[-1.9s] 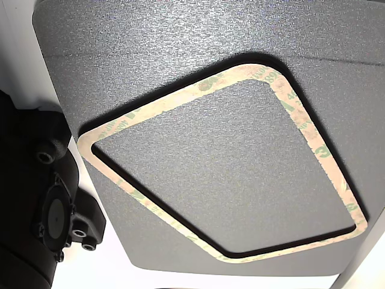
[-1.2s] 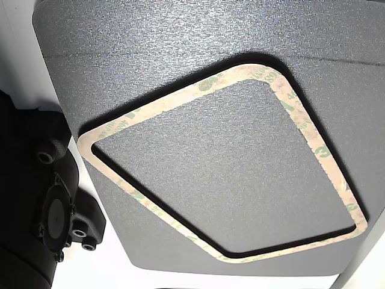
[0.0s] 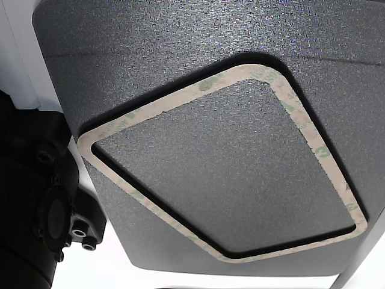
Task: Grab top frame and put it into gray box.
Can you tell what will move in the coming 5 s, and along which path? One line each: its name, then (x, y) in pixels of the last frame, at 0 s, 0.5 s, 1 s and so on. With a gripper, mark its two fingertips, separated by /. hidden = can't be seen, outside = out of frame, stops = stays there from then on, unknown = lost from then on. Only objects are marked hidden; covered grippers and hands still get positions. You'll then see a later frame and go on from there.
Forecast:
black rectangular frame with adhesive backing: (227, 167) (227, 167) (227, 167) (227, 167) (227, 167) (227, 167) (227, 167) (227, 167) (227, 167) (229, 172) (232, 187)
black two-finger gripper: outside outside outside (249, 265)/(318, 273) (257, 234)/(333, 237) (265, 202)/(348, 201) (274, 171)/(363, 166) (274, 153)/(356, 145) (274, 144)/(352, 135) (281, 145)/(351, 139) (295, 154)/(348, 151)

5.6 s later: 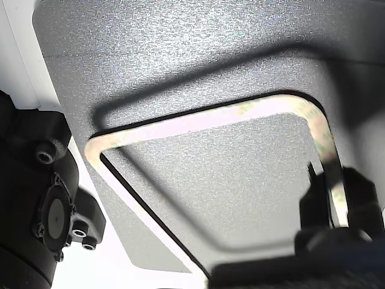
black rectangular frame with adhesive backing: (236, 204) (286, 286) hidden hidden hidden hidden hidden hidden hidden hidden hidden

